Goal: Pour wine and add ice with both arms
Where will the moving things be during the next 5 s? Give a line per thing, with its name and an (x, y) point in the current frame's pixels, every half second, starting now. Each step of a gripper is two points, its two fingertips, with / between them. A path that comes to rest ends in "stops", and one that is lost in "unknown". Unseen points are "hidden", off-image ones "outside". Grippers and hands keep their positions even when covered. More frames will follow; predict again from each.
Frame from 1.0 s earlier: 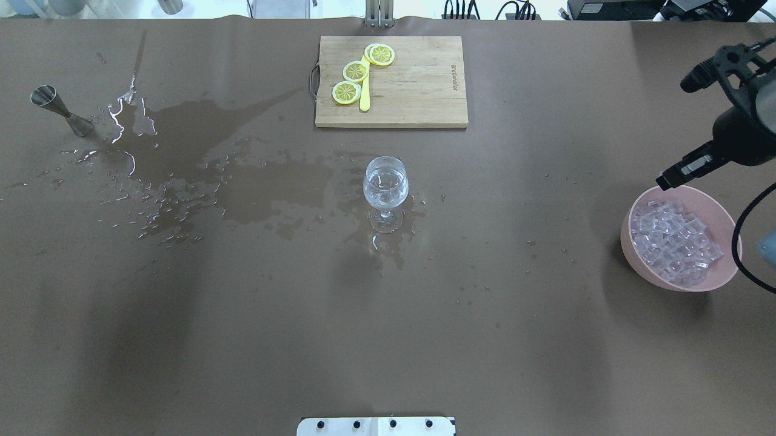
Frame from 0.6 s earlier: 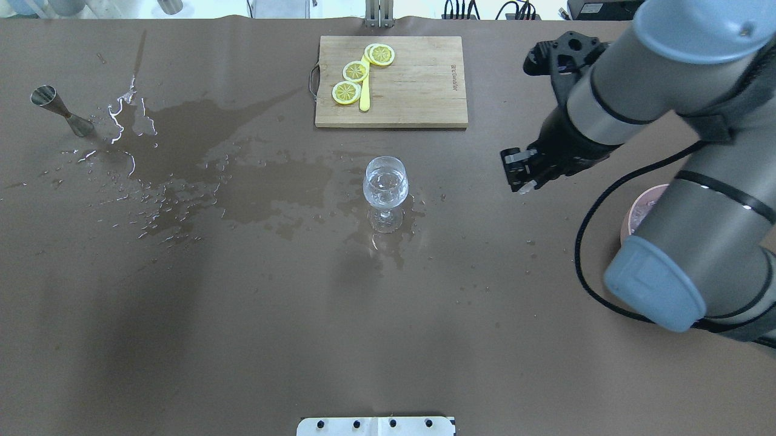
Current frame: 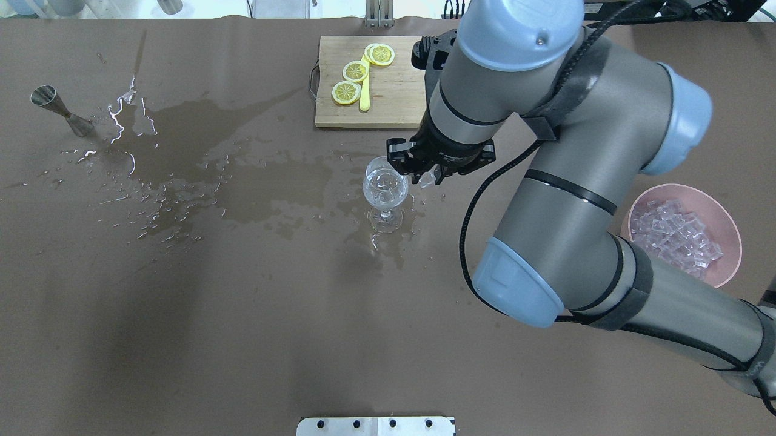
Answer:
clear ice cube: (426, 179) (410, 173) (395, 166) (382, 161) (383, 168) (386, 187) stops
robot's right gripper: (407, 175)/(426, 175) (373, 161)/(391, 164) (371, 161)/(388, 164) (371, 161)/(389, 163) (371, 159)/(390, 162) (356, 152)/(406, 161) (391, 151)/(446, 159) (549, 130)/(601, 126) (764, 128)/outside outside outside

